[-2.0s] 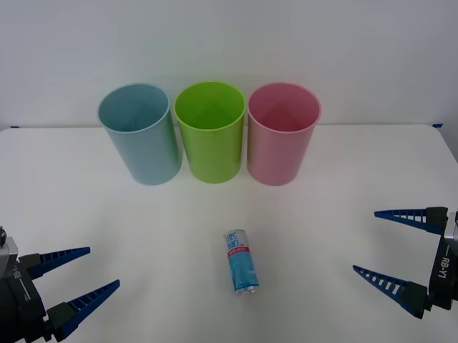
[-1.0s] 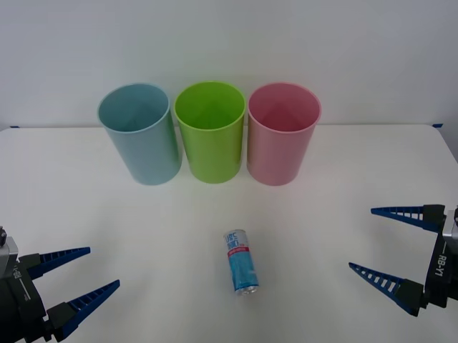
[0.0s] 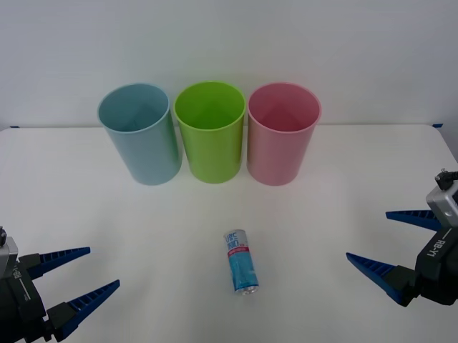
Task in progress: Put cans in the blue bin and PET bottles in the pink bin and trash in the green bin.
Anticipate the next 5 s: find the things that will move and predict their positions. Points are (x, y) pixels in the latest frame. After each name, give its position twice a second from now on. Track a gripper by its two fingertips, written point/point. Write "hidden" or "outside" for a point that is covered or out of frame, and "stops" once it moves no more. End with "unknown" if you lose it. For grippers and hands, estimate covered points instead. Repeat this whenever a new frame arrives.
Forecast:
robot's right gripper: (353, 255)/(388, 216) (332, 267)/(372, 239) (289, 258)/(327, 227) (263, 258)/(299, 229) (250, 263)/(286, 236) (244, 275)/(279, 245) (237, 275)/(271, 247) (225, 272)/(258, 246) (220, 273)/(253, 248) (219, 272)/(246, 250) (234, 261)/(237, 258)

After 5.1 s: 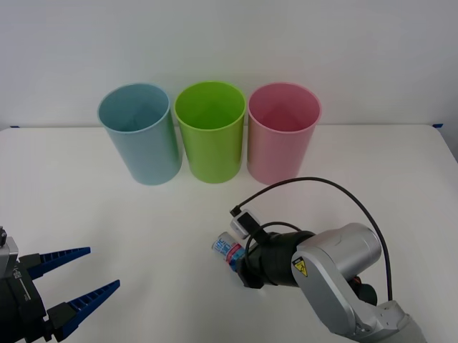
blue and silver soda can: (243, 260) (245, 246) (248, 231) (252, 218) (265, 210) (273, 197) (206, 112) (149, 50) (116, 30) (110, 45) (119, 65)
robot's right gripper: (235, 260)/(236, 259) (226, 246)/(227, 245) (226, 226)/(227, 225) (250, 220)/(251, 219) (286, 227)/(287, 226) (273, 200)/(273, 200) (203, 113)/(204, 112) (141, 42)/(142, 42) (110, 27)/(111, 26) (104, 45)/(105, 45) (115, 62)/(116, 62)

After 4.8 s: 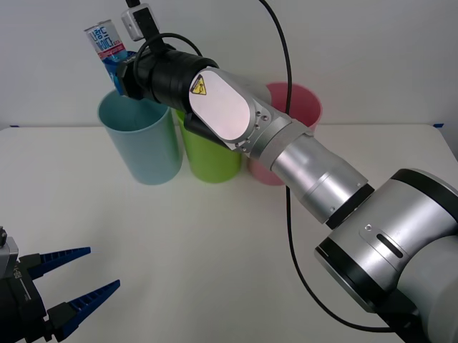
blue and silver soda can: (114, 60) (125, 73) (130, 81) (131, 83) (130, 83) (129, 83) hidden hidden hidden hidden hidden
robot's right gripper: (110, 58)/(111, 57) (120, 71)/(121, 71) (125, 80)/(126, 80) (125, 81)/(126, 81) (125, 81)/(126, 81) (117, 84)/(131, 76) (102, 91)/(142, 68) (70, 59)/(115, 37) (155, 69)/(192, 37) (248, 151)/(276, 103) (302, 220)/(324, 168)

